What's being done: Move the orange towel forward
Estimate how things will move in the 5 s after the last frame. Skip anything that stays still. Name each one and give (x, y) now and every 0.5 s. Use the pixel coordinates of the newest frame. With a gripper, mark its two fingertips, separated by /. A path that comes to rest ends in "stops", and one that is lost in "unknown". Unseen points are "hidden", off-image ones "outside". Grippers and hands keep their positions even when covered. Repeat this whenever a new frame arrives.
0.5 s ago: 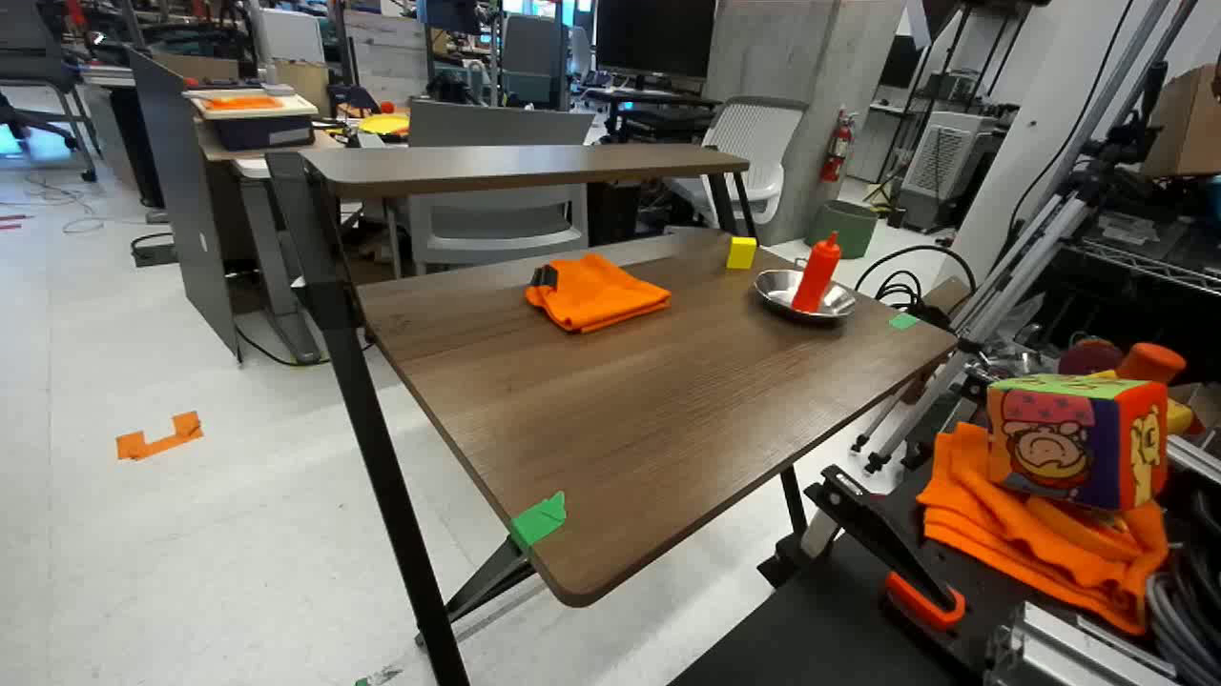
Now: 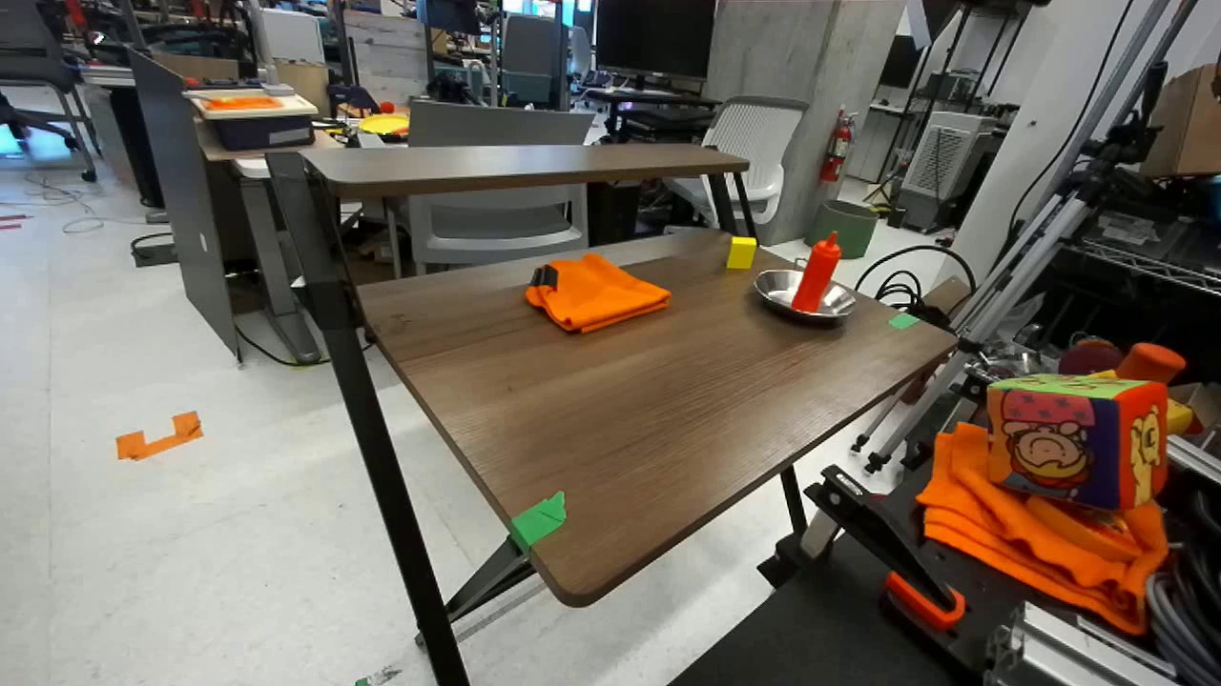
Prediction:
orange towel: (597, 293) (597, 293) (597, 293) (597, 293) (597, 293) (597, 293) (599, 298) (610, 319) (634, 342) (661, 366) (704, 396)
gripper: outside outside (857, 17)/(786, 11) (737, 120)/(674, 124) (666, 198)/(606, 212) (646, 252)/(588, 268) (642, 294)/(586, 313) (654, 316)/(599, 342) (673, 331)/(621, 368) (698, 347)/(650, 391) (749, 358)/(704, 406)

